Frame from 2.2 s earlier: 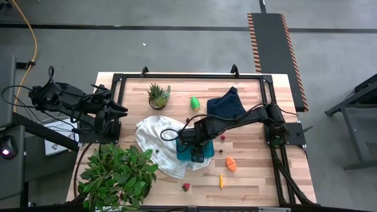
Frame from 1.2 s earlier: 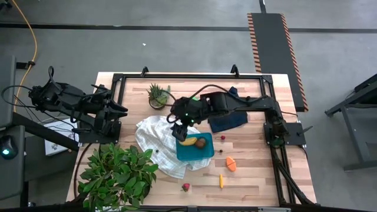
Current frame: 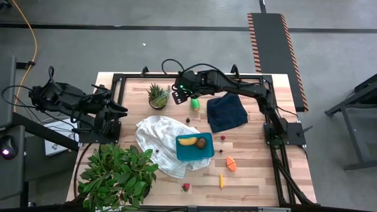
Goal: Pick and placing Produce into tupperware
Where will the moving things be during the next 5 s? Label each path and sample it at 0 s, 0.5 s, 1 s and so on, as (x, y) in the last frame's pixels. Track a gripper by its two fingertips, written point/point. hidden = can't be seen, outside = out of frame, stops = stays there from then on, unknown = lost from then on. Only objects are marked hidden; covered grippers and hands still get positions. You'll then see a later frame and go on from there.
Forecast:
robot's right gripper: (182, 95)/(191, 91) (190, 102)/(198, 98) (190, 99)/(198, 95) (190, 103)/(198, 99) (191, 106)/(198, 102) stops

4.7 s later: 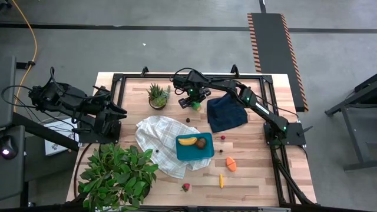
green toy fruit: (196, 104) (196, 104) (196, 100) (197, 97) (198, 108) hidden hidden hidden hidden hidden (191, 147)
robot's right gripper: (192, 107)/(198, 104) (192, 107)/(198, 104) (192, 104)/(198, 100) (192, 99)/(198, 95) (192, 108)/(198, 102) (192, 127)/(197, 119) (192, 137)/(195, 129) (192, 139)/(194, 130) (193, 147)/(194, 138) (193, 150)/(194, 142) (192, 150)/(193, 142)

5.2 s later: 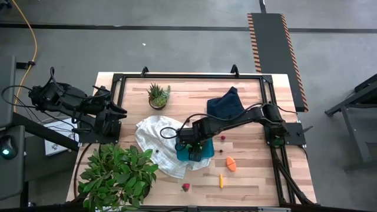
robot's right gripper: (192, 151)/(193, 143) (192, 153)/(193, 143) (194, 151)/(195, 141) (193, 141)/(194, 130) (206, 125)/(209, 114) (231, 123)/(237, 116) (241, 136)/(250, 131) (237, 142)/(247, 139) (232, 158)/(241, 153) (229, 161)/(238, 157) (226, 163)/(235, 158)

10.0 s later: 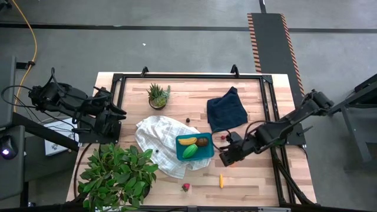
orange toy produce piece: (230, 160) (213, 150) (204, 140) (201, 139) (200, 141) (201, 143) (202, 145) (203, 148) (204, 151) stops
robot's right gripper: (224, 161)/(230, 158) (209, 153)/(214, 150) (200, 141)/(204, 138) (196, 140)/(201, 137) (195, 143)/(200, 140) (197, 146)/(202, 142) (199, 149)/(204, 145) (199, 150)/(205, 145) (194, 149)/(199, 144) (184, 135)/(188, 131) (199, 113)/(202, 109)

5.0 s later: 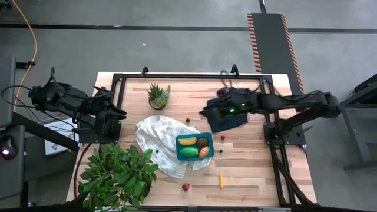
robot's left gripper: (127, 115)/(126, 118) (127, 112)/(127, 115) (128, 110)/(128, 113) (128, 105)/(128, 108) stops
robot's right gripper: (199, 113)/(202, 109) (229, 117)/(235, 112) (226, 124)/(229, 115) (221, 127)/(223, 118) (221, 130)/(222, 121) (222, 138)/(223, 129) (223, 140)/(222, 131) (222, 142)/(221, 134) (222, 141)/(221, 135) stops

